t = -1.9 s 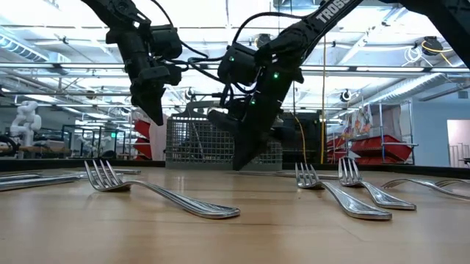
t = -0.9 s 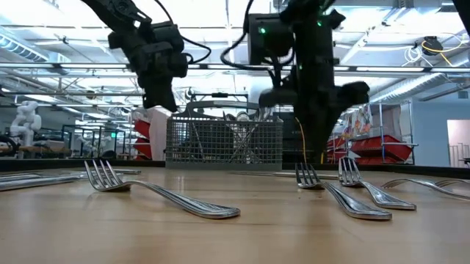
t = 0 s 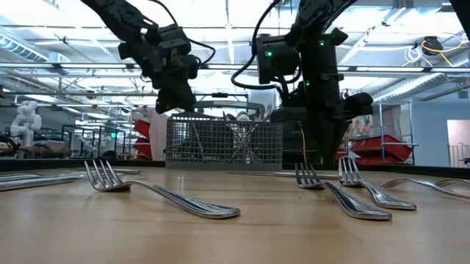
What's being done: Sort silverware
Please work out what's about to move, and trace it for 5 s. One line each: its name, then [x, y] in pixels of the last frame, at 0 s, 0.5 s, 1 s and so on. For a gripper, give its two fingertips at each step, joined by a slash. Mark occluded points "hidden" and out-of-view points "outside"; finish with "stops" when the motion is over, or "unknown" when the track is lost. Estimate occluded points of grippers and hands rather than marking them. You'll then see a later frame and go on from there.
robot's left gripper: [192, 110]/[194, 103] [196, 119]/[198, 109] [199, 127]/[202, 118] [202, 127]/[205, 119] [202, 127]/[205, 119] [203, 127]/[206, 119] [213, 144]/[217, 135] [220, 159]/[225, 151] [222, 167]/[227, 160] [216, 174]/[223, 167] [210, 180]/[217, 174]
robot's right gripper: [330, 162]/[330, 162] [327, 165]/[327, 165] [328, 175]/[328, 175] [328, 162]/[328, 162] [327, 165]/[327, 165] [336, 176]/[336, 176] [336, 176]/[336, 176] [335, 177]/[335, 177] [333, 177]/[333, 177] [332, 177]/[332, 177] [329, 177]/[329, 177]

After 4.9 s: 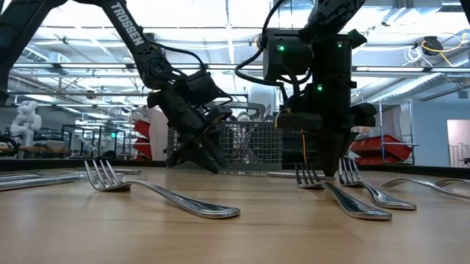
silver table knife: [276, 175] [275, 175] [268, 175] [263, 175] [261, 174] [257, 174] [256, 174] [256, 174] [253, 174] [249, 173] [248, 173]
robot's left gripper: [213, 177]/[220, 171] [204, 184]/[211, 178] [204, 184]/[211, 178] [193, 183]/[200, 177] [188, 183]/[196, 177] [189, 183]/[197, 177] [190, 183]/[198, 177] [186, 183]/[195, 177] [184, 186]/[191, 181] [183, 183]/[191, 178] [178, 184]/[185, 179]
robot's right gripper: [329, 177]/[329, 177] [329, 177]/[329, 177] [316, 176]/[316, 176] [319, 176]/[319, 176] [315, 176]/[315, 176] [306, 175]/[306, 175] [307, 175]/[307, 175] [307, 175]/[307, 175] [301, 173]/[301, 173] [303, 179]/[303, 179] [302, 183]/[302, 183]

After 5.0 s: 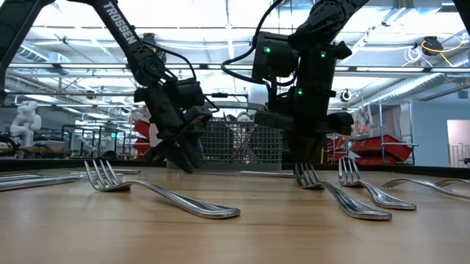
silver table knife: [248, 173] [248, 173] [248, 173] [247, 173] [246, 172] [246, 170] [247, 167] [248, 165] [250, 165] [242, 146] [229, 116]
robot's left gripper: [178, 184]/[185, 179] [178, 185]/[185, 180] [177, 183]/[184, 177] [179, 182]/[182, 181] [183, 175]/[183, 175] [183, 168]/[183, 168] [186, 161]/[186, 161] [187, 157]/[187, 157] [190, 150]/[190, 150] [197, 140]/[200, 134] [191, 85]/[192, 78]
robot's right gripper: [302, 183]/[302, 183] [301, 183]/[301, 183] [301, 183]/[301, 183] [298, 182]/[298, 182] [295, 180]/[295, 180] [252, 138]/[254, 138] [253, 146]/[264, 145] [253, 168]/[264, 165] [257, 177]/[260, 176] [257, 177]/[258, 177] [248, 170]/[250, 170]

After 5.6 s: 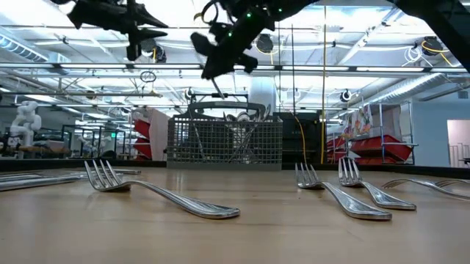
silver table knife: [212, 79] [201, 85] [194, 108] [196, 122] [198, 133] stops
silver table knife: [101, 172] [101, 172] [101, 172] [101, 172] [101, 172] [101, 172] [101, 172] [101, 172] [100, 172] [119, 172] [157, 173]
robot's left gripper: [166, 35]/[167, 28] [162, 33]/[163, 27] [162, 34]/[162, 27] [162, 34]/[162, 28] [145, 65]/[147, 60] [79, 135]/[82, 134] [82, 143]/[83, 143] [67, 162]/[67, 162] [70, 164]/[70, 164] [87, 171]/[88, 171] [124, 174]/[124, 174]
robot's right gripper: [206, 76]/[207, 77] [198, 76]/[199, 77] [193, 96]/[194, 97] [193, 106]/[199, 108] [194, 42]/[202, 45] outside outside outside outside outside [257, 15]/[261, 18]

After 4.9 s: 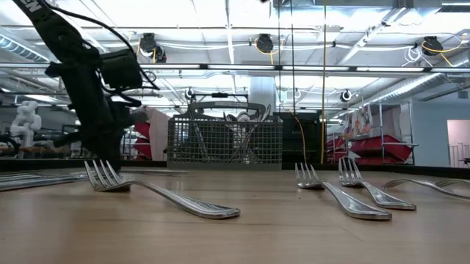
silver table knife: [145, 172] [201, 175] [215, 176] [227, 177] stops
robot's left gripper: [115, 173]/[116, 172] [150, 177]/[151, 176] [187, 171]/[188, 171] [200, 149]/[201, 149] [178, 152]/[179, 151] [179, 151]/[179, 151] [179, 151]/[180, 151] [179, 151]/[180, 151] [179, 151]/[180, 151] [181, 154]/[186, 150] [181, 171]/[190, 164]
robot's right gripper: outside/[261, 3] [260, 67]/[266, 71] [266, 102]/[266, 102] [268, 132]/[268, 132] [269, 155]/[269, 155] [275, 174]/[275, 174] [263, 163]/[263, 163] [263, 164]/[263, 164] [264, 176]/[264, 176] [266, 178]/[266, 178] [267, 179]/[267, 179]

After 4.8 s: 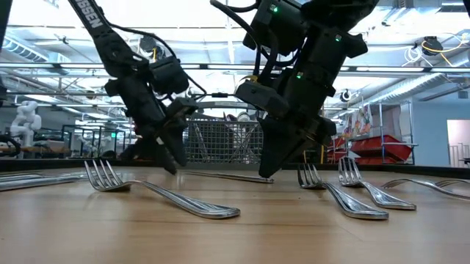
silver table knife: [229, 177] [229, 177] [229, 177] [231, 177] [234, 175] [242, 165] [244, 175] stops
robot's left gripper: [175, 173]/[184, 166] [179, 170]/[188, 163] [183, 175]/[192, 166] [185, 173]/[191, 167] [189, 167]/[189, 167] [199, 149]/[199, 149] [202, 139]/[202, 139] [200, 147]/[202, 144] stops
robot's right gripper: [266, 178]/[266, 178] [267, 179]/[267, 179] [267, 179]/[267, 179] [267, 179]/[267, 179] [265, 172]/[265, 172] [246, 125]/[256, 130] [242, 141]/[255, 147] [259, 152]/[268, 155] [262, 154]/[262, 154] [274, 167]/[274, 167] [276, 176]/[276, 176]

